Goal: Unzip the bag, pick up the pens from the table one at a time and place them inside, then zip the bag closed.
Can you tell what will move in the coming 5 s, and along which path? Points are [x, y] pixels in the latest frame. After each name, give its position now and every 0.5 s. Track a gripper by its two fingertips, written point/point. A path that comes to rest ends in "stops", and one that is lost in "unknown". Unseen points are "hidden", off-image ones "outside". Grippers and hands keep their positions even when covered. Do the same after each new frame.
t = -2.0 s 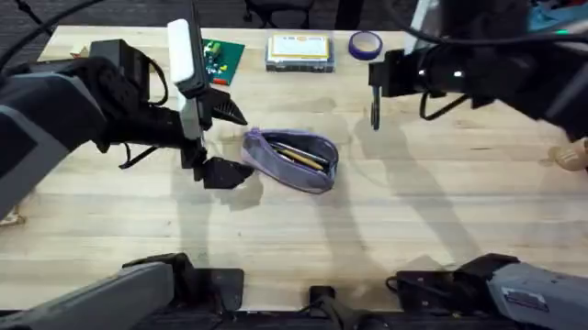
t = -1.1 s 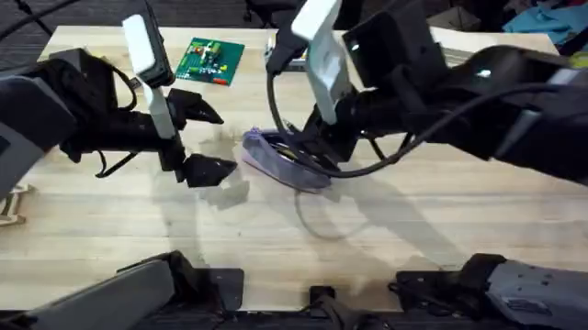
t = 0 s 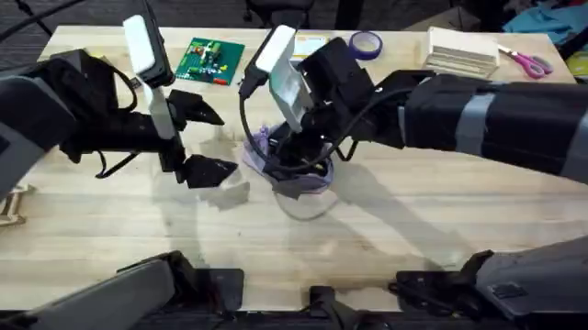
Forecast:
robot's left gripper: [225, 122]/[239, 160] [224, 119]/[239, 157] [227, 117]/[240, 152] [239, 125]/[249, 156] stops
robot's right gripper: [268, 160]/[286, 126] [262, 142]/[287, 106] [264, 144]/[294, 117] [259, 132]/[294, 110] [237, 124]/[277, 109] [231, 120]/[275, 101] [226, 123]/[271, 108] [236, 117]/[278, 111] [240, 124]/[277, 120] [252, 123]/[260, 122] [255, 122]/[255, 122]

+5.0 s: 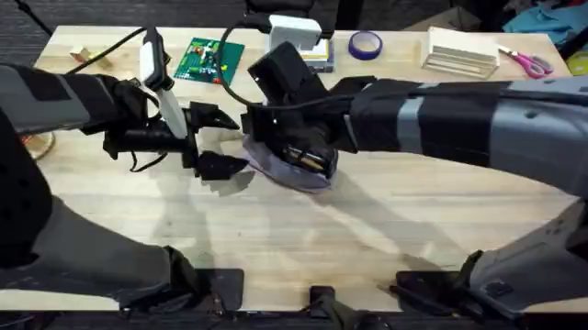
robot's left gripper: [239, 126]/[250, 156] [241, 122]/[251, 152] [241, 121]/[251, 151] [241, 121]/[251, 151] [241, 121]/[251, 151] [241, 121]/[251, 151] [241, 121]/[251, 151] [241, 121]/[251, 152] [241, 115]/[252, 146] [258, 133]/[258, 133] [260, 132]/[260, 132]
robot's right gripper: [255, 121]/[255, 121] [256, 113]/[256, 113] [236, 113]/[276, 106] [241, 128]/[282, 120] [251, 129]/[267, 126] [254, 127]/[258, 126] [245, 123]/[251, 122] [246, 121]/[247, 121] [250, 118]/[250, 118] [250, 119]/[250, 119] [266, 117]/[266, 117]

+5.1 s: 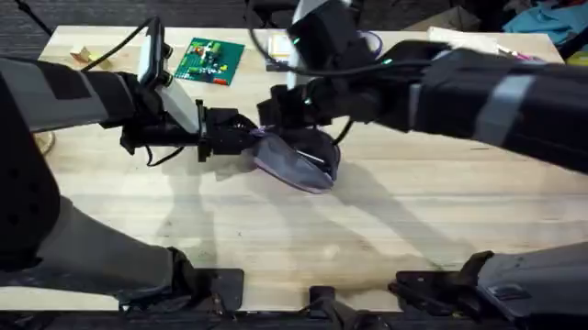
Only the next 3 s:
robot's left gripper: [260, 131]/[260, 132] [260, 132]/[260, 132] [262, 135]/[262, 135] [260, 136]/[260, 136] [260, 136]/[260, 136] [256, 120]/[264, 150] [251, 119]/[258, 150]
robot's right gripper: [270, 115]/[270, 115] [314, 128]/[314, 128] [355, 120]/[355, 120] [399, 112]/[399, 112] [388, 110]/[419, 116] [388, 106]/[433, 109] [402, 113]/[451, 111]

